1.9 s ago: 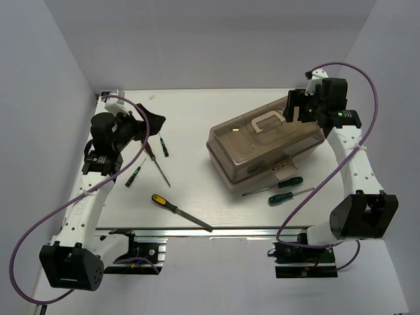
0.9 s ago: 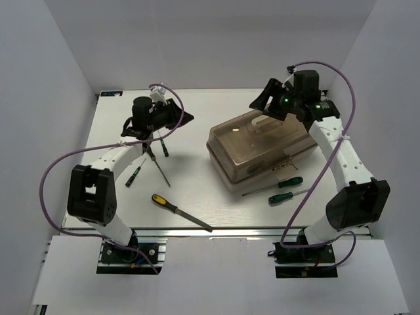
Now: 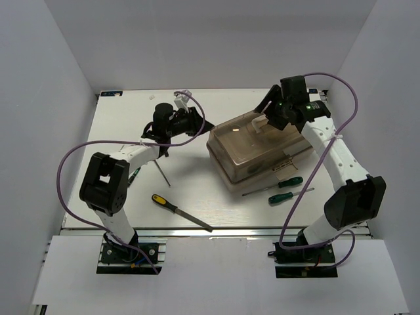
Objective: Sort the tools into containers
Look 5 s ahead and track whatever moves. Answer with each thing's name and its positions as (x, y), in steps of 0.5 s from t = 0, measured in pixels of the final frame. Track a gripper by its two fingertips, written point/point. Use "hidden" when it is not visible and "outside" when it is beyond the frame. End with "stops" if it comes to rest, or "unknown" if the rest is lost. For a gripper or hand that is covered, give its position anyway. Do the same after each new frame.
beige toolbox with translucent lid: (265, 142) (262, 141) (246, 127) (241, 123) stops
robot's left gripper: (211, 126)/(214, 126) (208, 128)/(212, 129) (207, 131)/(210, 131) (198, 102)/(207, 102) (220, 105)/(228, 103) (229, 105)/(237, 102) (230, 105)/(239, 103) (206, 112)/(221, 113) (215, 124)/(226, 125) (215, 118)/(227, 120) (222, 104)/(233, 105)
robot's right gripper: (255, 111)/(268, 122) (252, 110)/(264, 120) (231, 96)/(241, 104) (231, 98)/(236, 105) (231, 101)/(234, 107) (234, 99)/(239, 106) (236, 98)/(242, 105) (236, 93)/(245, 99) (230, 95)/(240, 100) (230, 94)/(236, 100) (231, 94)/(236, 100)

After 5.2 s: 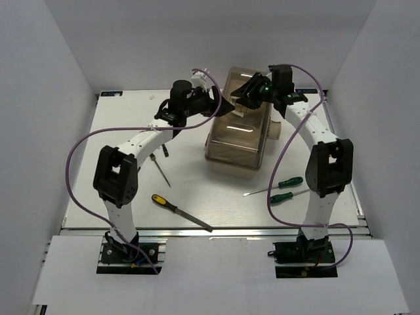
beige toolbox with translucent lid: (240, 123) (240, 123) (240, 123) (240, 122) (241, 121) (240, 117) (237, 113) (232, 110) (231, 109) (233, 110) (234, 111)
robot's left gripper: (223, 106)/(234, 107) (225, 104)/(235, 104) (236, 106)/(245, 107) (239, 105)/(244, 104) (240, 102)/(242, 101) (231, 86)/(233, 85) (227, 84)/(228, 83) (207, 83)/(208, 82) (190, 100)/(191, 99) (184, 103)/(189, 98) (174, 112)/(180, 108)
robot's right gripper: (231, 94)/(235, 101) (232, 93)/(235, 100) (231, 95)/(235, 101) (234, 93)/(241, 100) (281, 102)/(291, 109) (281, 122)/(292, 127) (257, 139)/(265, 144) (261, 146)/(261, 146) (283, 140)/(284, 140) (286, 132)/(296, 134) (290, 120)/(301, 119)

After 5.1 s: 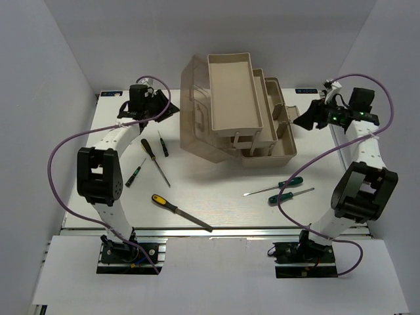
large green flathead screwdriver: (278, 185) (278, 185) (278, 185) (277, 185) (271, 182) (258, 172) (268, 128) hidden hidden hidden hidden
robot's left gripper: (172, 113)/(179, 109) (165, 119)/(171, 116) (138, 118)/(155, 108) (146, 138)/(159, 133) (153, 140)/(164, 136) (168, 130)/(175, 130) (188, 118)/(200, 122) (238, 136)/(250, 144) (200, 137)/(206, 137) (167, 169)/(178, 160) (164, 178)/(174, 167)
robot's right gripper: (293, 121)/(303, 117) (290, 161)/(294, 150) (292, 186)/(290, 169) (284, 185)/(281, 177) (277, 186)/(275, 181) (267, 175)/(266, 170) (272, 123)/(276, 121) (267, 130)/(276, 132) (286, 146)/(288, 142) (280, 210)/(275, 190) (278, 202)/(276, 195)

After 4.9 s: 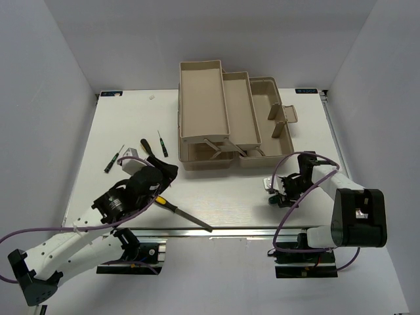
large green Phillips screwdriver: (287, 196) (283, 180) (273, 124) (264, 123) (261, 123) stops
flat file with yellow-black handle: (179, 211) (179, 211) (179, 211) (179, 211) (179, 211) (179, 211) (178, 199) (178, 149) (193, 114) (192, 87) (200, 103)
robot's left gripper: (165, 177)/(176, 166) (164, 189)/(171, 176) (164, 191)/(169, 174) (166, 200)/(172, 184) (162, 206)/(171, 193) (164, 207)/(169, 200) (162, 190)/(167, 184) (163, 139)/(169, 135) (199, 90)/(206, 89) (180, 73)/(186, 71) (195, 91)/(203, 87)
robot's right gripper: (279, 206)/(276, 192) (272, 185)/(271, 178) (267, 109)/(273, 108) (261, 102)/(276, 104) (278, 106)/(292, 107) (277, 114)/(291, 113) (278, 119)/(293, 116) (277, 119)/(290, 114) stops

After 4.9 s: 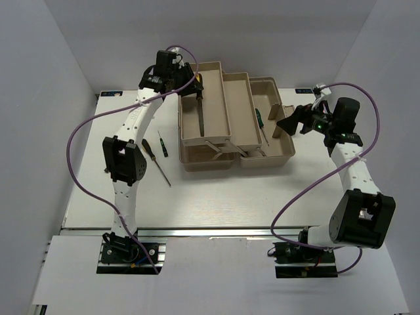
thin round file with yellow-black handle: (154, 159) (154, 159) (154, 159) (154, 159) (154, 159) (155, 158) (154, 159) (145, 147) (187, 92) (217, 98) (217, 98)
robot's left gripper: (196, 90)/(202, 87) (154, 84)/(154, 84) (109, 151)/(121, 141) (88, 167)/(100, 155) (92, 169)/(105, 156) (99, 169)/(112, 157) (107, 172)/(119, 160) (112, 161)/(116, 157) (126, 165)/(142, 155) (124, 170)/(141, 167) (130, 176)/(142, 175)
robot's right gripper: (278, 122)/(291, 116) (225, 148)/(227, 128) (154, 178)/(156, 160) (146, 162)/(157, 151) (148, 156)/(157, 150) (153, 156)/(154, 155) (155, 160)/(158, 158) (140, 148)/(142, 146) (193, 75)/(197, 75) (200, 98)/(214, 94) (246, 86)/(260, 82)

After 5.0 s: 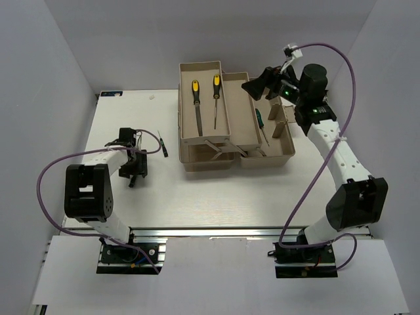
small black-green precision screwdriver: (135, 175) (138, 174) (194, 120) (239, 104) (251, 124) stops
small black-green precision screwdriver: hidden hidden hidden hidden (113, 161) hidden (113, 161) (113, 161) (122, 161) (143, 157) (173, 99)
robot's left gripper: (129, 177)/(143, 176) (137, 172)/(139, 172) (170, 113)/(171, 112) (244, 101)/(245, 101) (236, 83)/(241, 82) (109, 145)/(121, 134) (106, 164)/(121, 160) (108, 161)/(121, 161) (120, 158)/(122, 158) (137, 156)/(139, 155) (180, 87)/(181, 87)
robot's right gripper: (243, 84)/(257, 79) (259, 101)/(273, 96) (264, 121)/(264, 121) (263, 124)/(269, 120) (251, 138)/(256, 129) (176, 168)/(176, 158) (196, 179)/(196, 163) (221, 174)/(223, 157) (224, 172)/(226, 155) (224, 168)/(227, 151) (247, 127)/(247, 127)

